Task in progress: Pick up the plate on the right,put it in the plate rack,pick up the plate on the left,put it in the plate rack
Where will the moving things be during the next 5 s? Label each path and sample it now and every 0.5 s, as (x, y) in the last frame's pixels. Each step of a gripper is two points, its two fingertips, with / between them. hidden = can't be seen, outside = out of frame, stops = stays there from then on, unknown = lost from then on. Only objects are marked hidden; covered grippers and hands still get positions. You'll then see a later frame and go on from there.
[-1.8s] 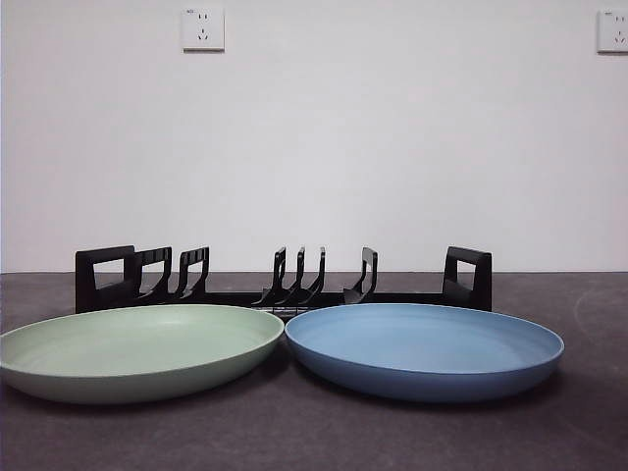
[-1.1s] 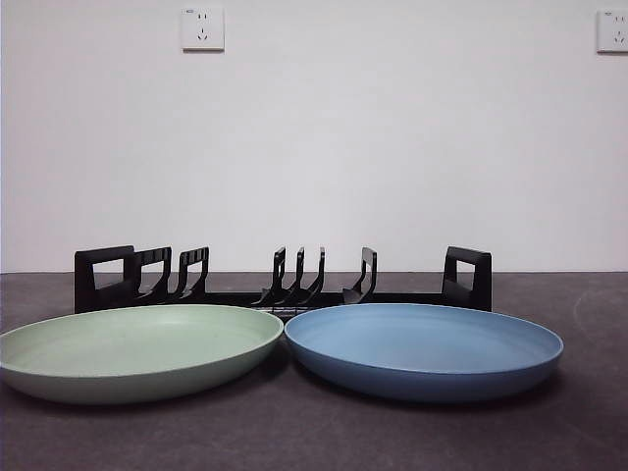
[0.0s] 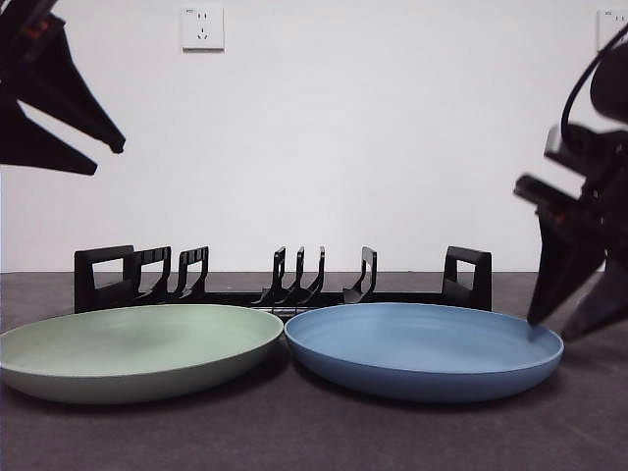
blue plate: (424, 351) (435, 336) (409, 173) (402, 175) (355, 177) (265, 144) (198, 134) (180, 180) (177, 220) stops
left gripper: (122, 148)/(94, 171) (143, 136)/(118, 156) (294, 58)/(284, 74) (321, 174)/(317, 219) (342, 188)/(338, 209) (277, 110)/(273, 125) (221, 72)/(218, 82) (199, 119)/(195, 128) (196, 133)/(178, 151) outside outside
right gripper: (531, 324)/(564, 339) (536, 332)/(547, 336) (509, 169)/(521, 175) (489, 161)/(502, 167) (469, 120)/(494, 159) (493, 70)/(524, 93) (509, 38)/(543, 51) (510, 39)/(544, 53) (478, 46)/(509, 67) (356, 159)/(387, 185) (275, 293)/(309, 314)

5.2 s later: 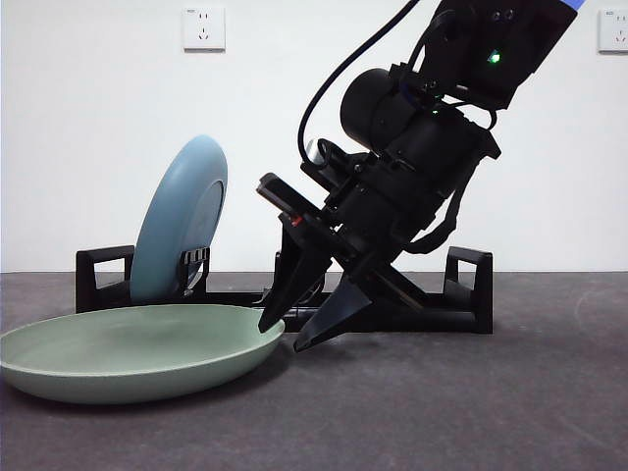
green plate: (140, 353) (160, 301) (233, 206) (301, 183) (315, 181) (361, 166) (414, 121) (373, 103) (360, 164) (352, 217) (358, 226)
left gripper: outside outside outside (300, 178)/(287, 197) (326, 200)/(321, 244) (376, 173)/(367, 187) (457, 72)/(447, 87) (396, 28)/(389, 38) (385, 96)/(379, 104) (381, 156)/(376, 164) (385, 174)/(361, 184)
right gripper: (262, 330)/(296, 349) (291, 305)/(304, 307) (358, 199)/(369, 200) (411, 180)/(422, 181) (424, 169)/(437, 170) (441, 124)/(456, 129) outside outside outside outside outside

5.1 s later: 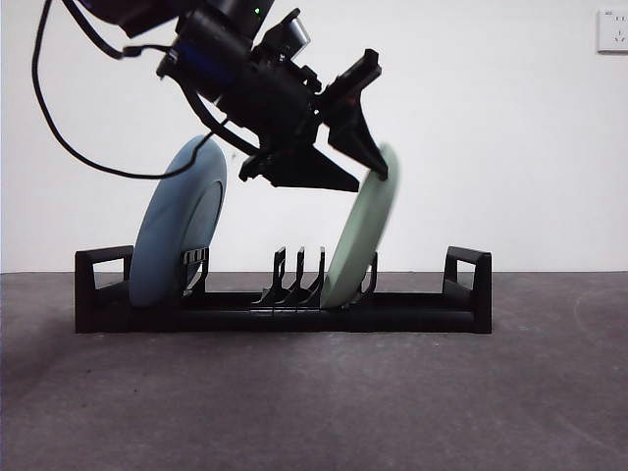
left gripper: (386, 177)/(357, 187) (375, 46)/(329, 74) outside outside outside outside outside outside outside outside outside

